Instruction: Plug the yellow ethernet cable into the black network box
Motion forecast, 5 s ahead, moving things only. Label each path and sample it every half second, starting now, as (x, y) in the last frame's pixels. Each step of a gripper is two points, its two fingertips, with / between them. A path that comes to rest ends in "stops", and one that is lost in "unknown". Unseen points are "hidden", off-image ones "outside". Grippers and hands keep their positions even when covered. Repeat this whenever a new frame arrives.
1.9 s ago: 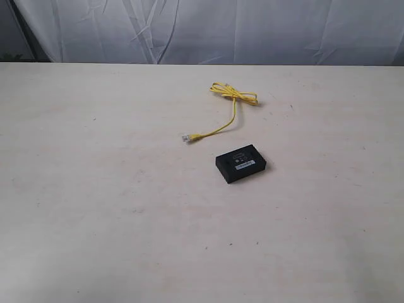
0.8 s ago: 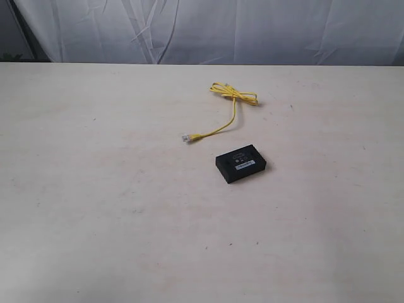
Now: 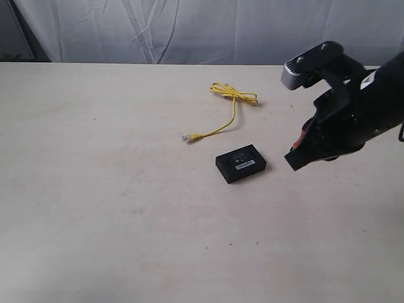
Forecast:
black network box: (241, 163) (241, 163) (241, 163) (238, 163) (236, 161) (235, 161) (230, 163) (225, 165) stops
robot's right gripper: (296, 153)/(296, 153) (271, 169)/(271, 169) (267, 176)/(267, 176) (261, 166)/(261, 166) (257, 156)/(257, 156) (249, 155)/(249, 155) (241, 163)/(241, 163) (240, 154)/(240, 154) (232, 143)/(232, 143) (228, 154)/(228, 154) (238, 152)/(238, 152)

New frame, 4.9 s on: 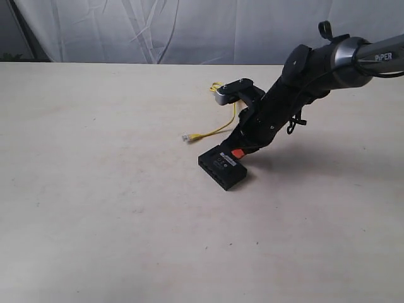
yellow ethernet cable: (227, 106) (227, 106) (227, 106) (227, 106) (227, 106) (227, 106) (226, 104) (171, 105) (121, 111) (114, 130) (106, 150)
robot's left gripper: outside outside (67, 83)/(68, 83) (183, 96)/(200, 103) (192, 119)/(204, 133) (185, 124)/(197, 140) (188, 128)/(195, 136) (166, 117)/(171, 121) (83, 136)/(90, 138) (94, 183)/(106, 184) (84, 177)/(64, 206)
robot's right gripper: (233, 156)/(233, 156) (251, 140)/(251, 140) (249, 146)/(249, 146) (252, 137)/(252, 137) (253, 136)/(253, 136) (253, 135)/(253, 135) (253, 134)/(253, 134) (253, 133)/(253, 133) (244, 134)/(244, 134) (234, 148)/(234, 148) (236, 153)/(236, 153)

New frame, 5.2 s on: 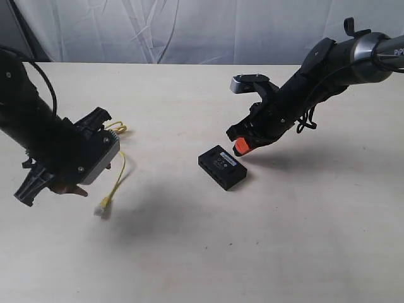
yellow ethernet cable: (106, 150) (106, 150) (106, 150) (50, 175) (49, 217) (83, 245) (117, 235) (122, 232) stops
robot's left gripper: (109, 166)/(86, 192) (120, 186)/(92, 202) (126, 195)/(100, 208) (112, 203)/(106, 208) (118, 196)/(120, 202) (156, 194)/(159, 199) (184, 192)/(187, 197) (184, 182)/(194, 196) (174, 153)/(182, 175) (186, 176)/(188, 181) (182, 177)/(182, 204)
robot's right gripper: (236, 153)/(236, 153) (236, 152)/(236, 152) (236, 152)/(236, 152) (236, 151)/(236, 151) (236, 151)/(236, 151) (238, 145)/(238, 145) (238, 152)/(238, 152) (238, 156)/(238, 156) stops

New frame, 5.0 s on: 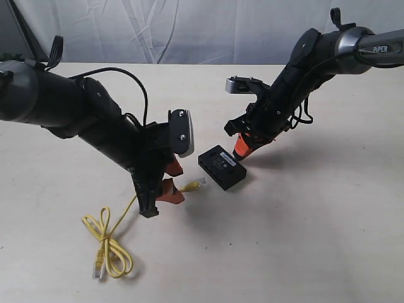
yellow ethernet cable: (122, 231) (122, 231) (122, 231) (118, 227) (121, 223) (124, 221) (126, 223) (127, 225) (130, 223) stops
robot's left gripper: (182, 177)/(182, 204) (197, 177)/(196, 203) (197, 181)/(196, 205) (184, 179)/(185, 186) (181, 168)/(183, 174) (189, 166)/(192, 172) (188, 172)/(191, 178) (196, 176)/(200, 182) (198, 172)/(201, 178) stops

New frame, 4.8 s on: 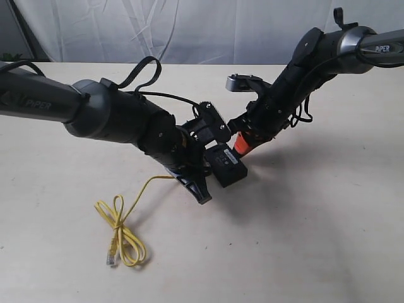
yellow ethernet cable: (132, 222) (132, 222) (131, 223) (130, 225) (130, 225) (131, 225) (130, 227) (129, 231) (130, 231) (130, 228) (132, 226)
robot's left gripper: (200, 173)/(203, 179) (200, 173)/(203, 179) (200, 174)/(203, 180) (198, 176)/(202, 183) (200, 176)/(203, 183) (201, 174)/(204, 181) (202, 177)/(205, 184) (199, 182)/(202, 189) (201, 180)/(204, 187) (200, 181)/(203, 188) (198, 173)/(201, 180)

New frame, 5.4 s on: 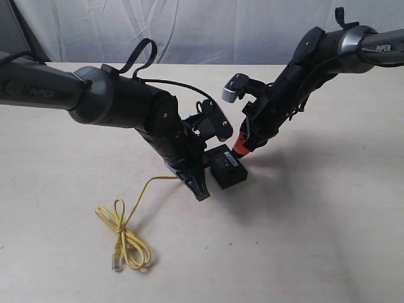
yellow ethernet cable: (134, 225) (135, 225) (136, 225) (136, 225) (140, 223) (140, 222) (141, 221) (144, 218) stops
black network box: (225, 167) (225, 166) (228, 166) (228, 165) (232, 163) (234, 162) (234, 162) (232, 162) stops
robot's left gripper: (201, 172)/(204, 178) (200, 172)/(202, 178) (206, 177)/(209, 184) (205, 173)/(208, 180) (210, 163)/(213, 170) (199, 172)/(202, 178) (201, 170)/(204, 176) (204, 171)/(206, 177) (205, 169)/(208, 175) (204, 168)/(207, 174) (202, 166)/(206, 172)
robot's right gripper: (232, 156)/(232, 156) (232, 156)/(232, 156) (231, 155)/(231, 155) (231, 157)/(231, 157) (226, 155)/(226, 155) (237, 139)/(237, 139) (249, 151)/(249, 151) (238, 155)/(238, 155) stops

